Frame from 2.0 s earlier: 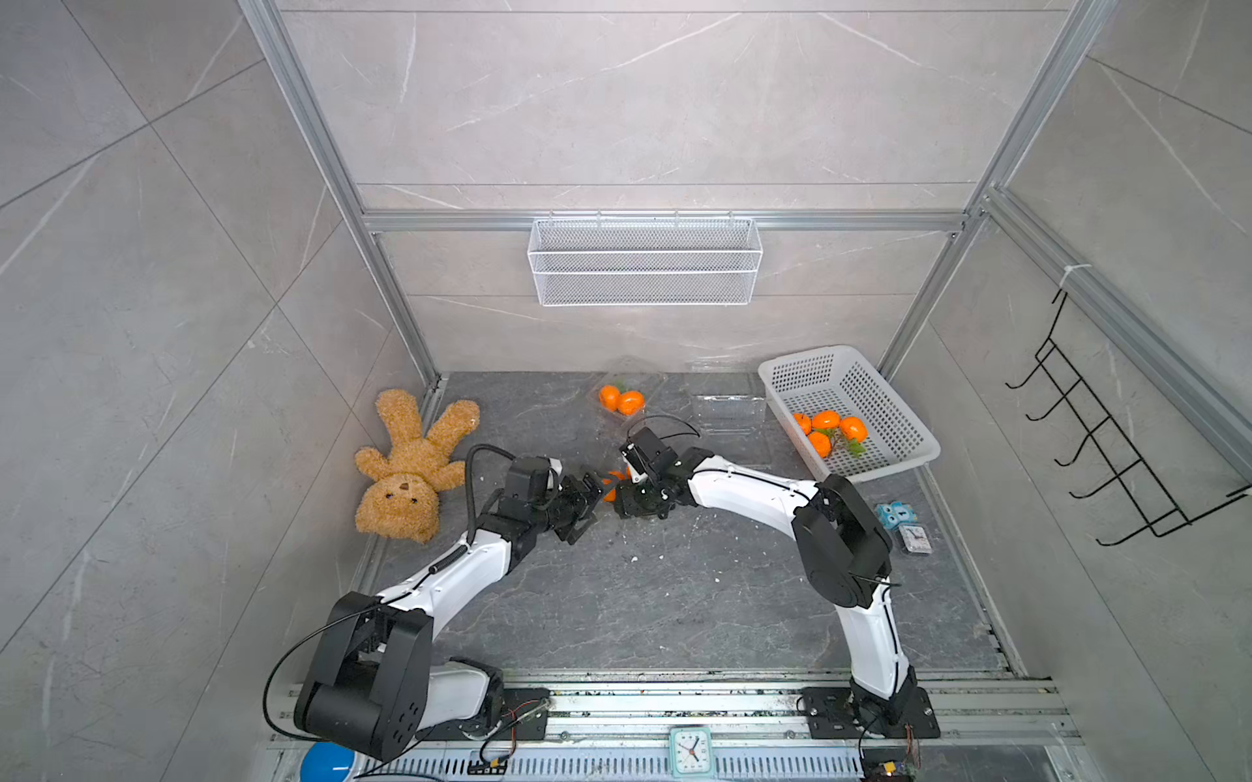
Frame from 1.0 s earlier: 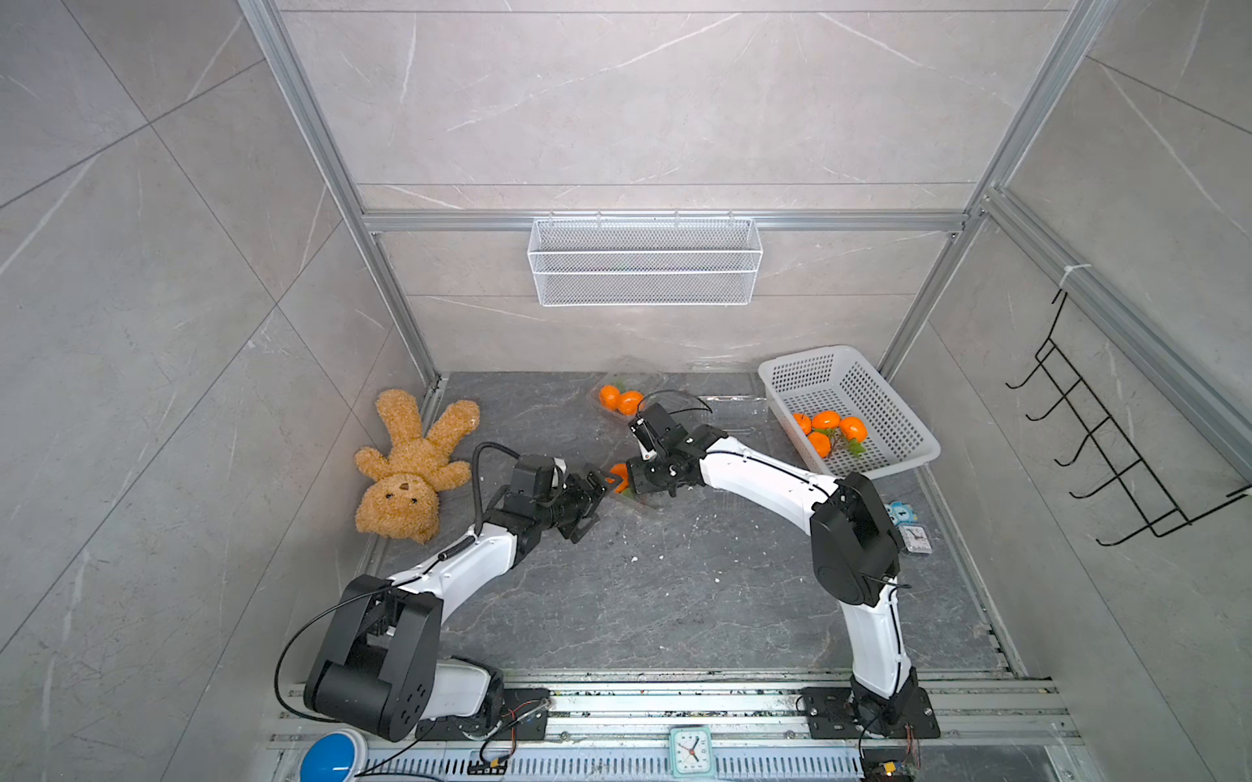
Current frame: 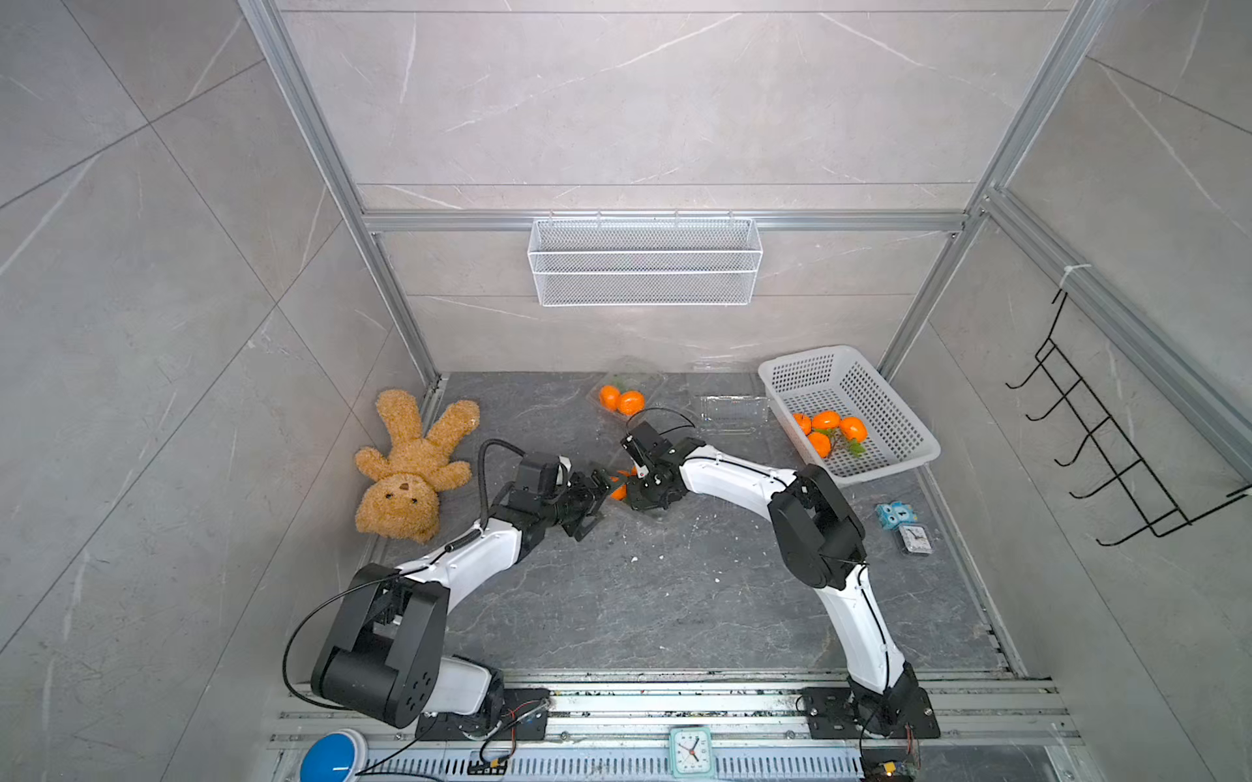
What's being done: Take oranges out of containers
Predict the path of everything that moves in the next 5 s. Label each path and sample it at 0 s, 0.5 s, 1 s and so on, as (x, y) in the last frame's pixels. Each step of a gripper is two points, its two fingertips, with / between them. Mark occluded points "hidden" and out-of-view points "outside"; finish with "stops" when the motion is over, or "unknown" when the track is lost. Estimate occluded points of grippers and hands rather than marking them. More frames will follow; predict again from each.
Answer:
pair of oranges with leaves: (622, 485) (625, 479) (628, 461) (661, 414) (816, 381) (817, 387) (827, 389) hidden hidden (837, 393) (837, 393)
clear plastic clamshell: (630, 491) (631, 490) (634, 489) (634, 489) (650, 457) (657, 439) (637, 438) (608, 456) (586, 476) (559, 487) (511, 465)
robot's left gripper: (603, 513)/(624, 479) (603, 515)/(625, 480) (604, 515)/(626, 480) (618, 466)/(642, 435) (688, 438)/(721, 414) (700, 436)/(732, 413) (659, 437)/(692, 412) (604, 454)/(646, 444) (585, 470)/(614, 474) (544, 489)/(559, 489) (457, 475)/(469, 470)
robot's right gripper: (636, 502)/(647, 500) (641, 500)/(643, 500) (640, 484)/(642, 484) (672, 436)/(674, 436) (813, 399)/(815, 401) (816, 396)/(818, 398) (807, 380)/(827, 401) (730, 401)/(767, 422) (731, 427)/(769, 446) (723, 433)/(760, 451) (711, 437)/(747, 454)

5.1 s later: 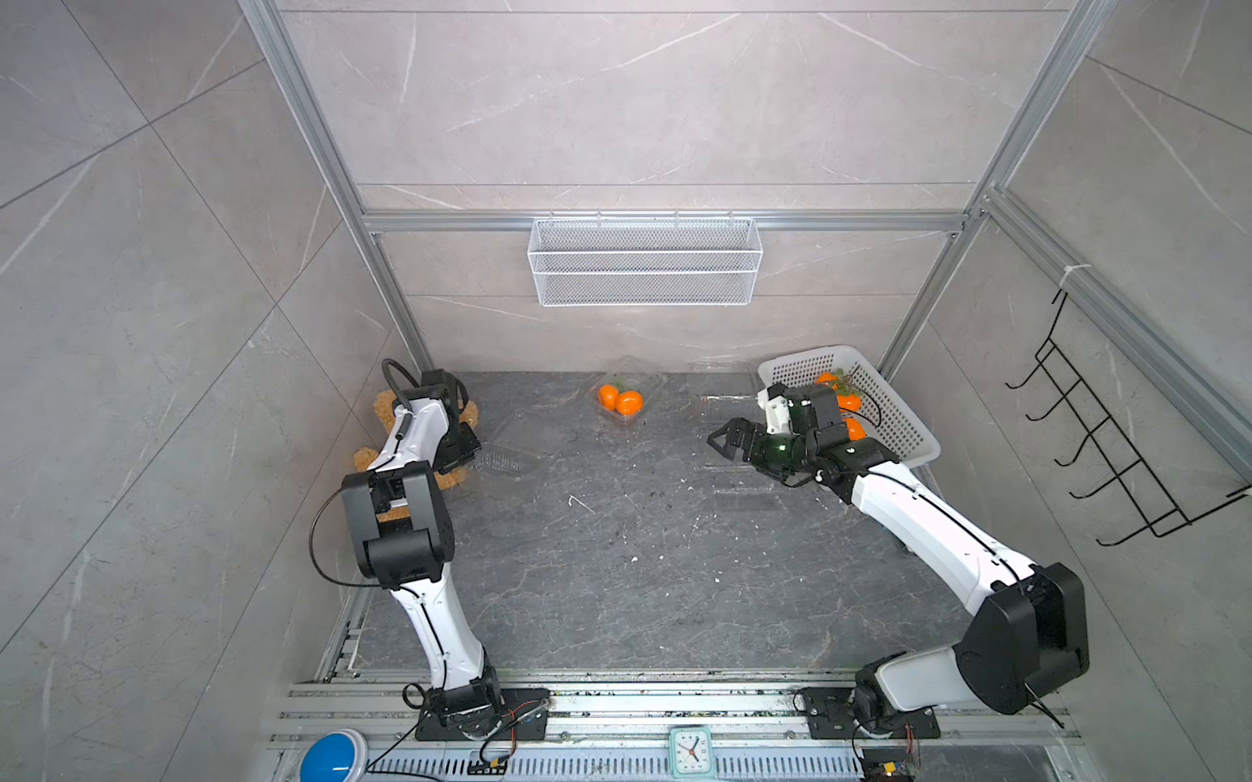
pair of oranges with leaves: (620, 401) (620, 401) (620, 401) (622, 401) (629, 404) (639, 419) (642, 422) (643, 435) (638, 458) (632, 483) (627, 499)
clear plastic clamshell: (628, 393) (628, 393) (628, 393) (630, 394) (636, 396) (642, 408) (645, 411) (646, 427) (639, 452) (631, 478) (626, 495)
robot's left gripper: (452, 470)/(464, 464) (466, 452)/(497, 432) (527, 380)/(565, 360) (570, 398)/(597, 375) (596, 396)/(619, 374) (608, 421)/(631, 396) (607, 386)/(629, 363) (627, 423)/(650, 400) (612, 440)/(638, 416) (582, 457)/(614, 433) (569, 500)/(600, 470)
robot's right gripper: (709, 440)/(745, 456) (687, 449)/(724, 463) (657, 440)/(694, 451) (654, 432)/(692, 443) (649, 434)/(687, 445) (638, 408)/(675, 419) (645, 411)/(684, 422) (641, 425)/(674, 434) (630, 473)/(666, 482) (629, 497)/(676, 503) (643, 455)/(689, 455)

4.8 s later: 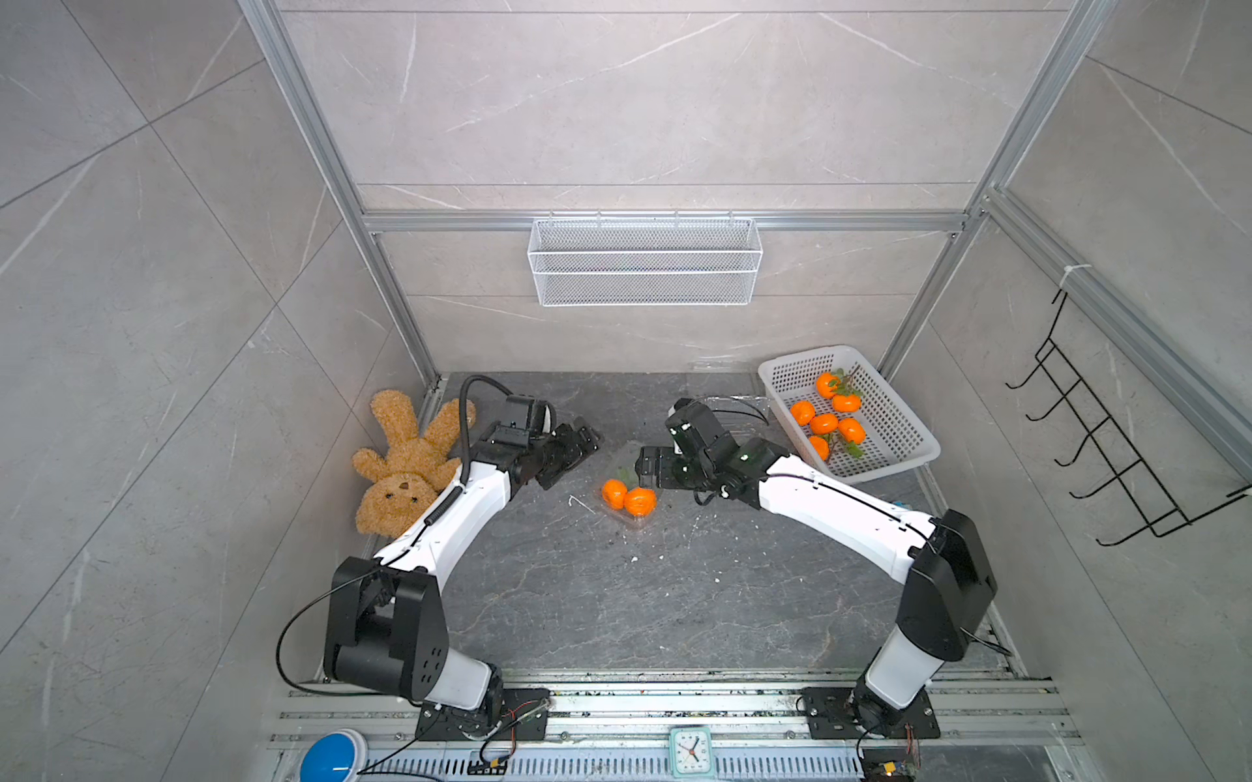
robot's left gripper: (569, 466)/(602, 439) (581, 519)/(612, 488) (592, 528)/(621, 495) (593, 502)/(620, 468) (581, 481)/(608, 450) (575, 483)/(606, 454) (578, 509)/(611, 481) (583, 506)/(617, 479) (577, 499)/(613, 473) (568, 511)/(604, 483) (578, 495)/(613, 469)
robot's right gripper: (637, 466)/(685, 468) (649, 450)/(692, 451) (631, 461)/(672, 459) (642, 488)/(681, 492) (649, 508)/(691, 511) (663, 511)/(708, 510) (697, 511)/(744, 511) (701, 504)/(746, 507) (686, 472)/(728, 478) (647, 496)/(684, 502) (622, 510)/(657, 519)

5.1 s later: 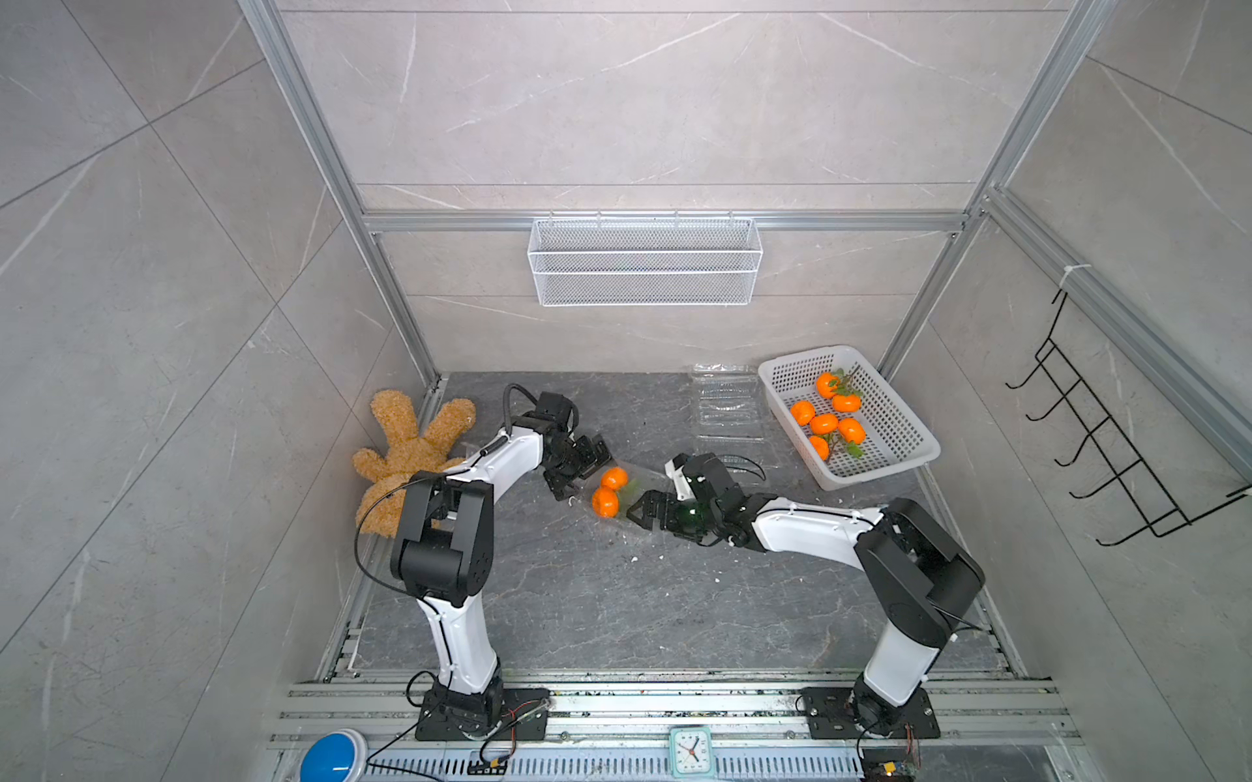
robot's right gripper: (628, 514)/(663, 524) (649, 491)/(678, 508) (647, 485)/(669, 507) (651, 487)/(672, 510) (659, 485)/(678, 510) (660, 478)/(675, 504) (662, 474)/(671, 500) (668, 471)/(675, 498) stops

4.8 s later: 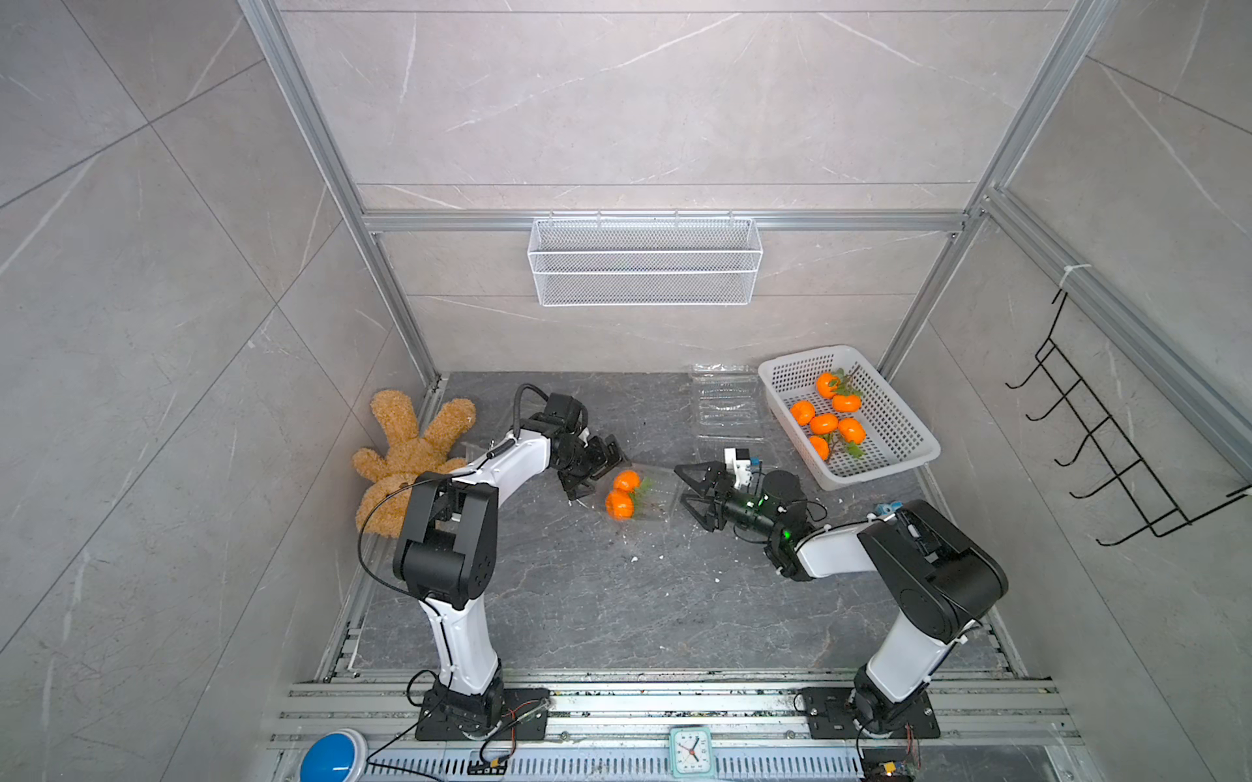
robot's left gripper: (598, 489)/(631, 465) (598, 489)/(631, 464) (597, 490)/(630, 465) (597, 486)/(629, 461) (590, 481)/(624, 456) (586, 500)/(613, 467) (609, 537)/(632, 507) (616, 527)/(633, 496) stops

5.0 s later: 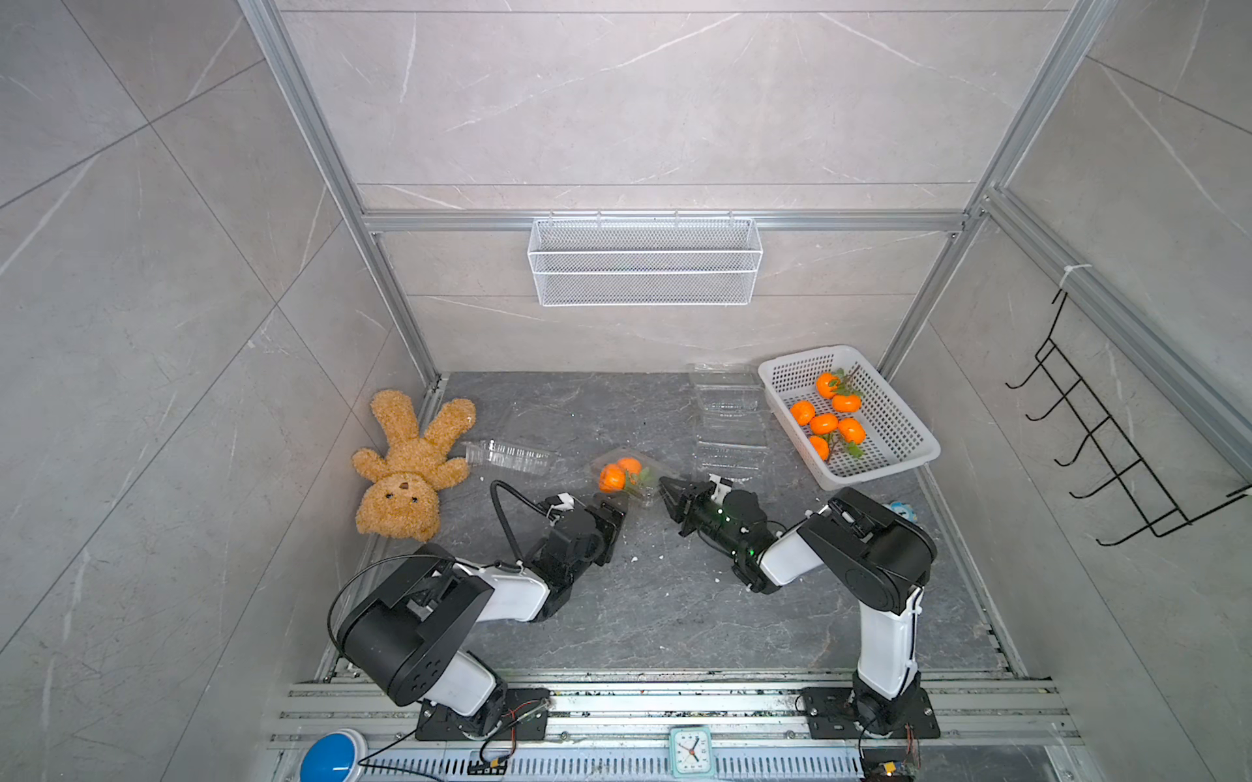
robot's left gripper: (616, 526)/(627, 495) (612, 529)/(622, 497) (609, 531)/(619, 499) (608, 529)/(616, 498) (607, 530)/(615, 498) (617, 535)/(626, 504) (599, 545)/(609, 511) (557, 543)/(575, 505) (583, 499)/(612, 467) (587, 492)/(622, 467) (597, 498)/(627, 472)
robot's right gripper: (661, 479)/(659, 486) (653, 484)/(650, 497) (649, 486)/(646, 500) (646, 483)/(642, 498) (644, 478)/(640, 493) (630, 471)/(625, 487) (633, 475)/(631, 494) (648, 479)/(660, 506) (664, 488)/(698, 509) (659, 496)/(695, 506) (660, 505)/(689, 509)

